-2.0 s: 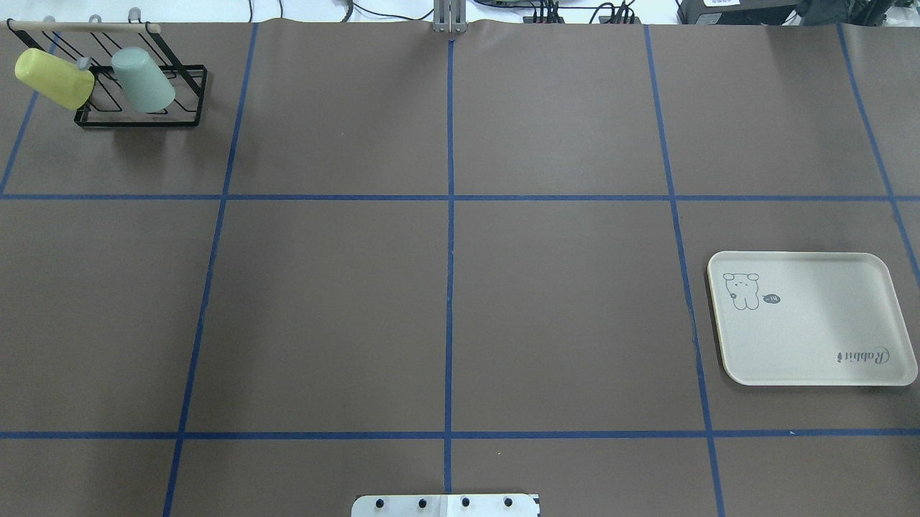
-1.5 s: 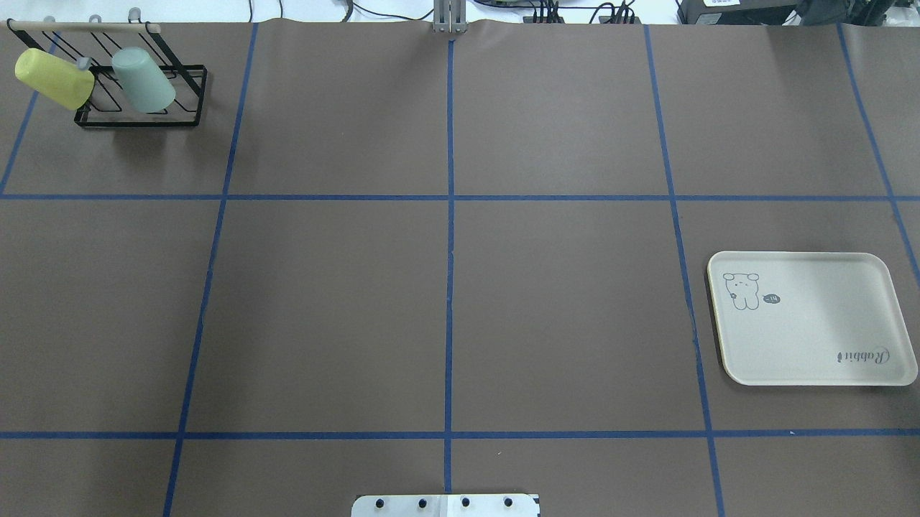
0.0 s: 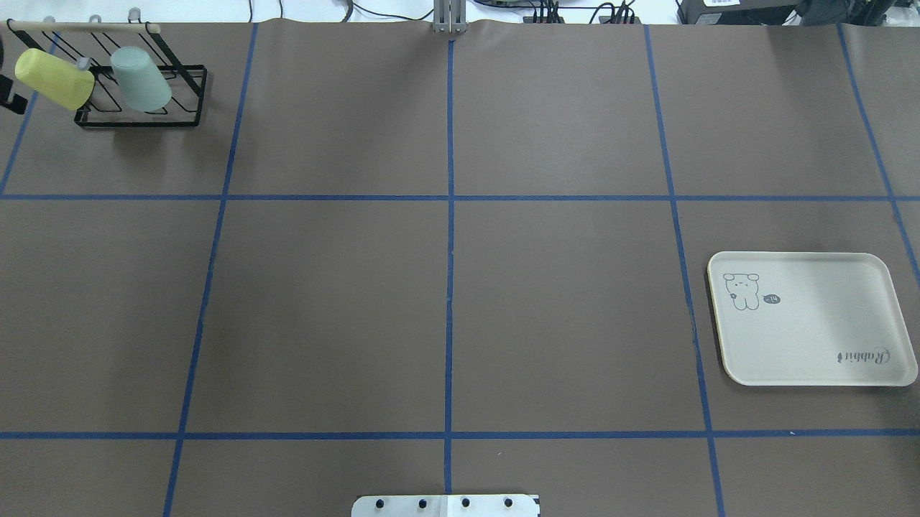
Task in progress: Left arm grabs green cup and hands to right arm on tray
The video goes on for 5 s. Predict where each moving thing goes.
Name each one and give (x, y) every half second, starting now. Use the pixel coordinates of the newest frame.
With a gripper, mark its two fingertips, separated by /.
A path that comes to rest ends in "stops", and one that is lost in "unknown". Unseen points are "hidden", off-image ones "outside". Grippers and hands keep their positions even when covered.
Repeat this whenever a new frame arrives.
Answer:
robot's left gripper: outside/(26, 107) (54, 54)/(112, 63) (85, 35)/(143, 45) (97, 33)/(153, 42) (95, 42)/(151, 50) (105, 51)/(159, 55) (106, 59)/(161, 62) (104, 62)/(158, 66) (106, 62)/(160, 65) stops

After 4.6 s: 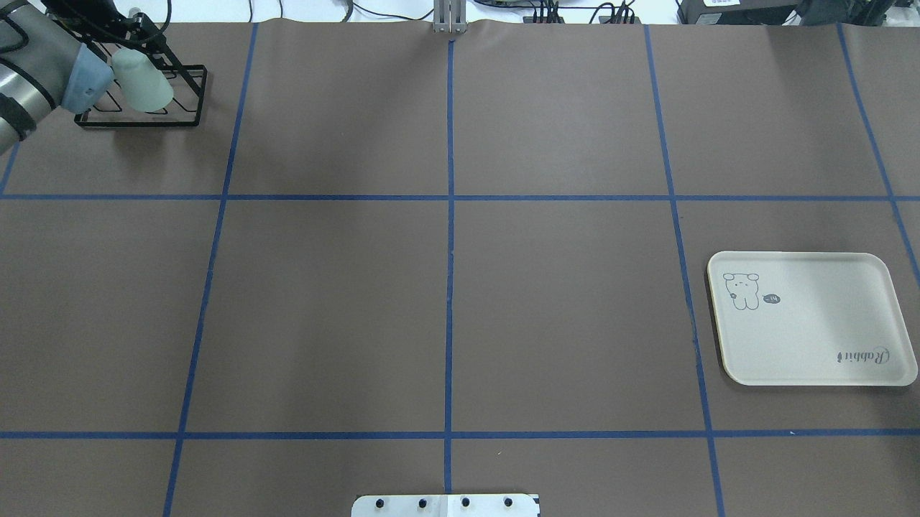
pale green cup: (141, 79) (143, 80) (140, 66) (136, 50) (114, 26) (128, 19) (235, 60) (344, 97) (396, 105) (448, 120) (474, 145)
robot's left gripper: (108, 63)/(161, 66) (115, 62)/(161, 64) (122, 55)/(158, 56) (110, 33)/(147, 32) (87, 8)/(126, 5) outside (203, 46)/(245, 33) (312, 93)/(351, 65) (359, 108)/(386, 64) (413, 135)/(429, 78) (443, 168)/(454, 103)
robot's right gripper: outside outside outside outside outside outside outside (798, 189)/(839, 199) (679, 166)/(715, 189) (610, 150)/(644, 183) (572, 120)/(604, 170)

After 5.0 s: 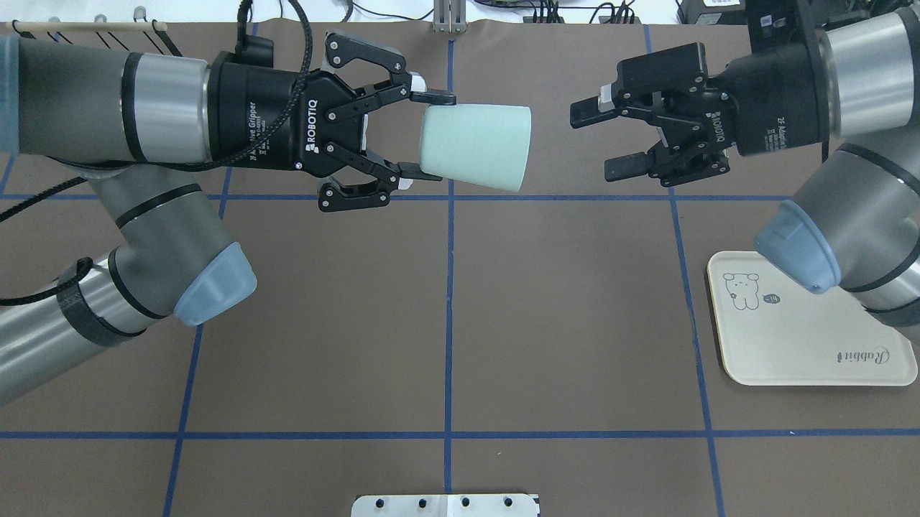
pale green cup: (476, 146) (453, 135) (447, 126) (453, 128) (468, 137) (482, 146) (496, 152) (509, 157) (588, 204) (712, 244) (795, 231)
robot's left gripper: (443, 167)/(454, 103) (429, 162)/(432, 93) (420, 156)/(420, 84) (435, 172)/(436, 102) (444, 177)/(445, 106) (459, 182)/(459, 111) (461, 189)/(461, 112) (438, 202)/(435, 97) (401, 181)/(401, 85) (372, 160)/(387, 77) (332, 142)/(367, 77)
robot's right gripper: (570, 120)/(601, 170) (545, 127)/(556, 189) (528, 134)/(532, 198) (520, 134)/(524, 199) (516, 143)/(518, 203) (508, 165)/(508, 194) (511, 178)/(511, 184) (533, 185)/(533, 188) (629, 239)/(629, 241) (745, 247)/(745, 248) (826, 227)/(827, 228)

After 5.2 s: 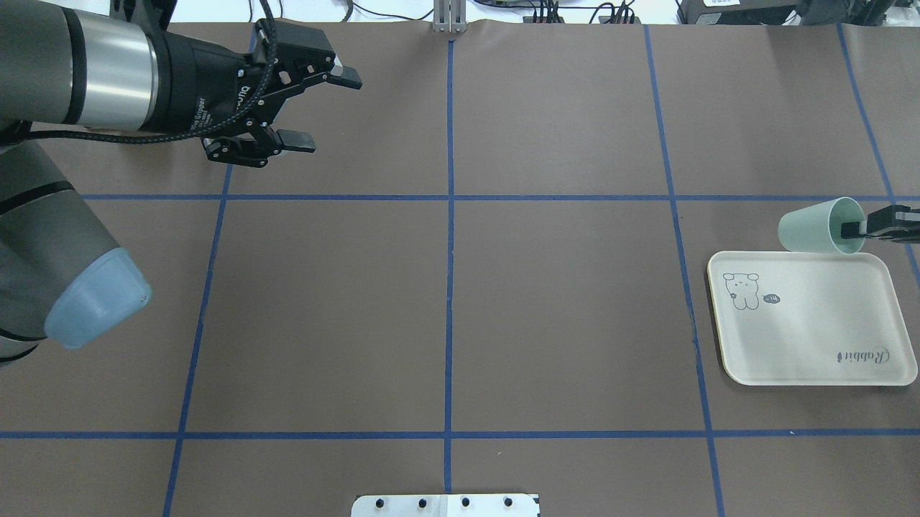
pale green cup: (822, 227) (844, 260) (837, 290) (833, 301) stops
robot's left gripper: (315, 140)/(356, 83) (261, 152)/(318, 115) (238, 161)/(301, 128) (238, 161)/(301, 129) (237, 164)/(300, 132) (196, 174)/(264, 159) (61, 180)/(131, 187) outside outside outside outside
robot's right gripper: (842, 231)/(843, 232) (867, 260)/(869, 260) (856, 291)/(858, 291) (851, 302)/(854, 301) (843, 297)/(871, 296) (868, 259)/(916, 258) outside outside outside outside outside

